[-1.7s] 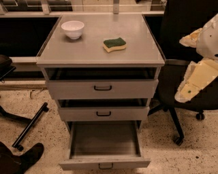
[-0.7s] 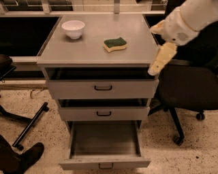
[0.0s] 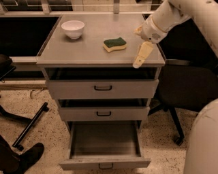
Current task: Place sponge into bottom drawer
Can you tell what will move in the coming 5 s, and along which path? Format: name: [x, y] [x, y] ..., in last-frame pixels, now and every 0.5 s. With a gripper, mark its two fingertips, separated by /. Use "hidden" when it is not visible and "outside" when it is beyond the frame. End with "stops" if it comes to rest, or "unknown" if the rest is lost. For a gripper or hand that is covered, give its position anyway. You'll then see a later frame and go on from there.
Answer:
yellow-fingered robot gripper: [135, 66]/[134, 32] [133, 65]/[132, 31] [125, 64]/[124, 32] [115, 61]/[114, 31] [113, 58]/[112, 27] [113, 57]/[112, 26] [112, 56]/[112, 27] [111, 57]/[111, 29] [111, 59]/[111, 32] [110, 60]/[111, 34] [109, 57]/[110, 38]

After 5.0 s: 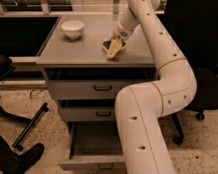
green and yellow sponge: [114, 46] [114, 47] [121, 39] [131, 27] [155, 7] [162, 2] [160, 3] [153, 12] [139, 34] [135, 42] [125, 68]
yellow-fingered robot gripper: [109, 57]/[110, 38] [109, 54]/[110, 42] [117, 45]/[118, 34] [129, 34]/[130, 20] [152, 17]/[154, 0] [157, 10]/[161, 0] [155, 13]/[159, 0] [149, 23]/[153, 3] [135, 46]/[138, 23] [132, 53]/[134, 32] [122, 79]/[124, 58]

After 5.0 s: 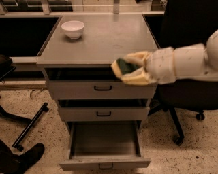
green and yellow sponge: [125, 68] [120, 81] [107, 97] [90, 114] [85, 119] [85, 122] [83, 132] [81, 143] [81, 147] [83, 149] [86, 144]
yellow-fingered robot gripper: [122, 79]/[124, 58] [117, 90]/[119, 71] [104, 106]/[106, 88] [88, 122]/[90, 106] [83, 127]/[85, 112] [82, 129]/[85, 115] [80, 140]/[83, 125] [77, 150]/[81, 137] [77, 154]/[82, 142] [79, 155]/[84, 144] [82, 149]/[87, 139]

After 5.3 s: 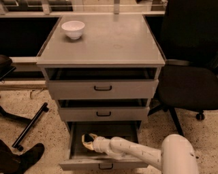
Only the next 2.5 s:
green and yellow sponge: [88, 139] [92, 136] [94, 138] [95, 140] stops
yellow-fingered robot gripper: [83, 143]/[90, 134] [88, 140]/[94, 132] [90, 142]/[97, 135] [91, 143]/[97, 136] [91, 143]/[97, 136] [90, 146]/[97, 137]

